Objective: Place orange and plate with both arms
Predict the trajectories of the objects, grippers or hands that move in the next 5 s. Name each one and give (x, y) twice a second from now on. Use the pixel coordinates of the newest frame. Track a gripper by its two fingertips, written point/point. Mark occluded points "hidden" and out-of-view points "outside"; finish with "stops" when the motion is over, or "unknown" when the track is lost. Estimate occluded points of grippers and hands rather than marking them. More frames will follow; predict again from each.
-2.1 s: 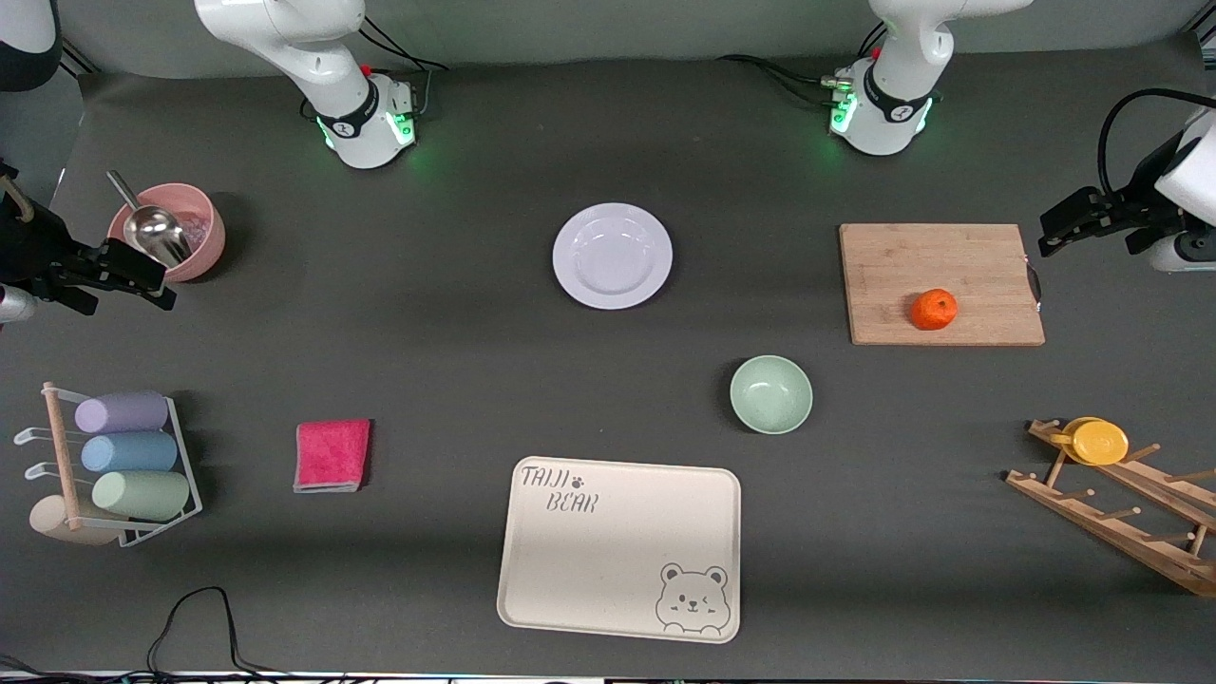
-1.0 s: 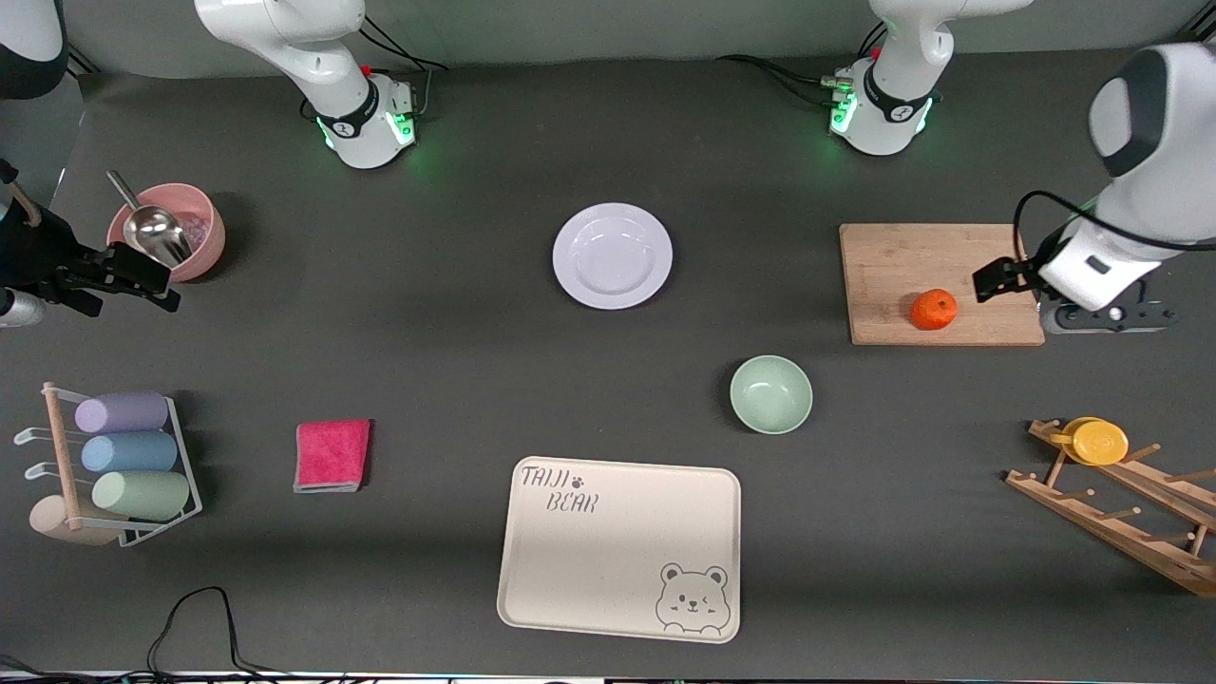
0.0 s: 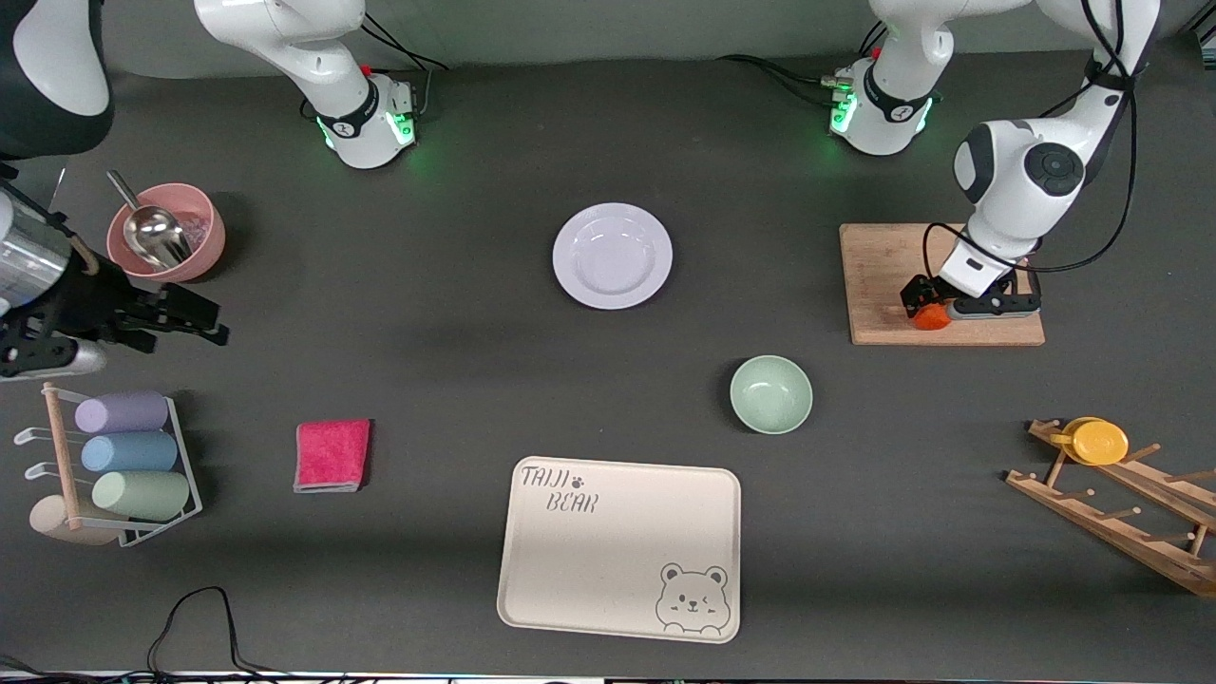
orange: (933, 310) (933, 310) (939, 308) (936, 285) (893, 247) hidden hidden hidden hidden (606, 255) (606, 255)
robot's left gripper: (911, 313)/(961, 311) (909, 313)/(954, 310) (914, 315)/(950, 313) (928, 291)/(970, 290) (791, 234)/(837, 228) (618, 236)/(657, 223) (588, 265)/(621, 251) (591, 259)/(622, 245) (597, 273)/(642, 254) (714, 300)/(775, 287) (944, 286)/(1020, 280)
robot's right gripper: (157, 346)/(224, 339) (299, 369)/(341, 379) (392, 375)/(414, 408) (402, 390)/(427, 421) (425, 411)/(439, 432) (433, 406)/(435, 418) (439, 374)/(439, 378) (452, 324)/(454, 322) (480, 291)/(482, 279) (508, 280)/(512, 265) (528, 279)/(535, 263)

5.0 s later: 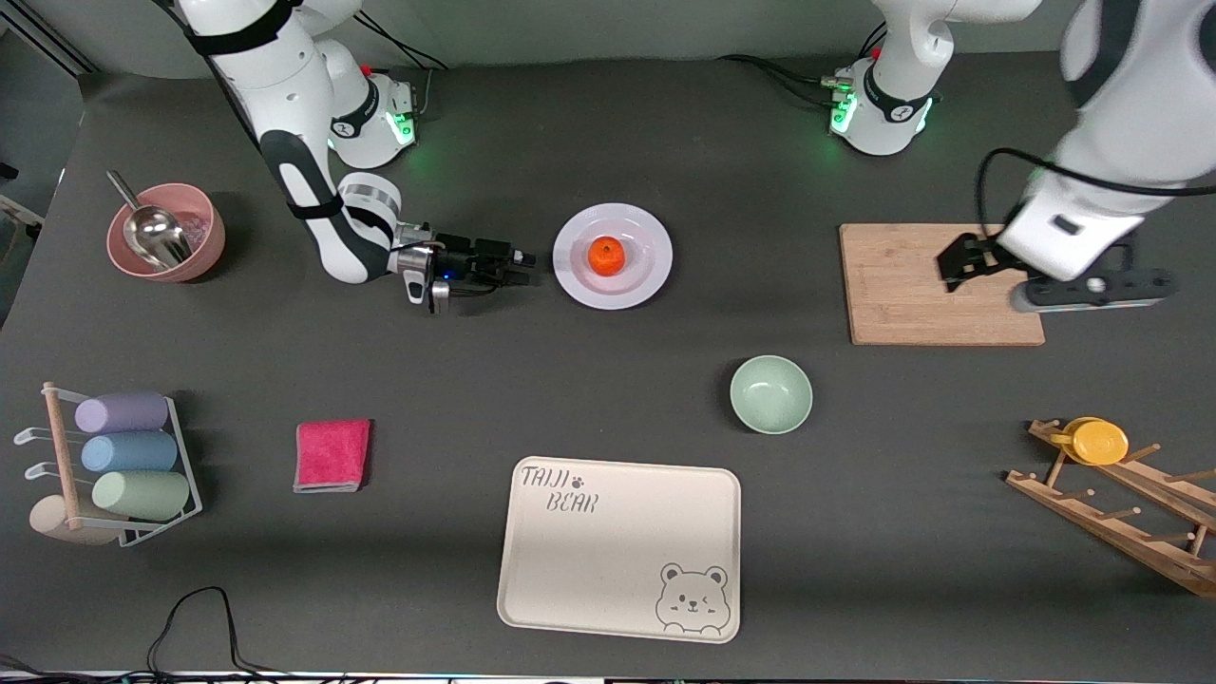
orange: (606, 255) (606, 255) (606, 255) (609, 255) (612, 255) (607, 275) (603, 318) (600, 391) (599, 469) (599, 529) (602, 537)
pale lavender plate: (612, 255) (612, 255) (612, 255) (615, 256) (617, 256) (613, 277) (610, 319) (609, 388) (609, 464) (610, 523) (612, 532)
robot's left gripper: (949, 285)/(1026, 279) (1033, 256)/(1117, 254) (1036, 240)/(1118, 239) (1036, 239)/(1118, 238) (1033, 240)/(1115, 240) (1032, 238)/(1114, 238) (1038, 237)/(1120, 235) (1037, 238)/(1119, 236) (1038, 242)/(1121, 240) stops
robot's right gripper: (529, 278)/(535, 262) (554, 270)/(561, 252) (565, 273)/(572, 256) (574, 271)/(578, 263) (576, 270)/(577, 269) (573, 281)/(574, 281) (562, 330)/(562, 329) (557, 402)/(557, 402) (547, 487)/(547, 487) (553, 532)/(553, 532) (559, 538)/(559, 538)

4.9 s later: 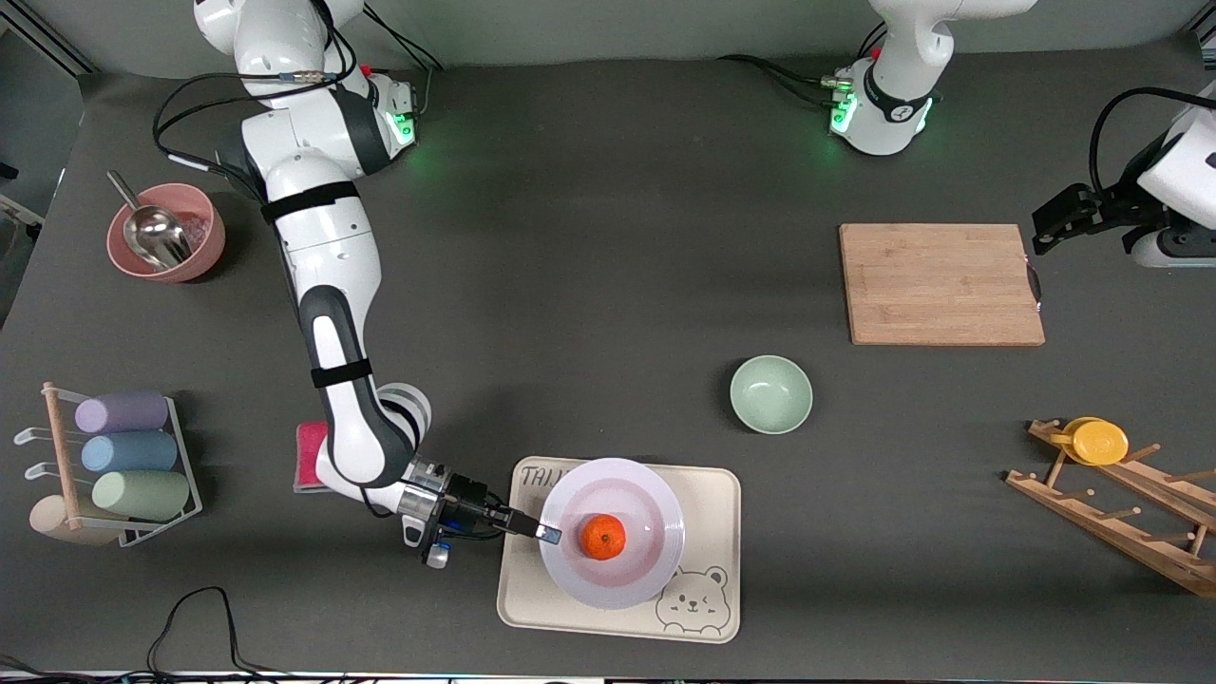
robot's left gripper: (1040, 246)/(1123, 245) (1041, 253)/(1125, 253) (1044, 253)/(1128, 252) (1045, 253)/(1128, 252) (1047, 254)/(1130, 252) (1050, 253)/(1133, 251) (1052, 253)/(1135, 251) (1058, 254)/(1141, 251) (1054, 261)/(1136, 258) (1053, 260)/(1135, 257) (1066, 235)/(1151, 230)
robot's right gripper: (558, 538)/(558, 538) (559, 535)/(560, 535) (558, 536)/(564, 536) (552, 536)/(562, 535) (524, 553)/(539, 547) (459, 542)/(493, 530) (406, 481)/(454, 464) (319, 395)/(377, 381) (250, 324)/(314, 314) (190, 305)/(253, 302) (173, 291)/(238, 288)

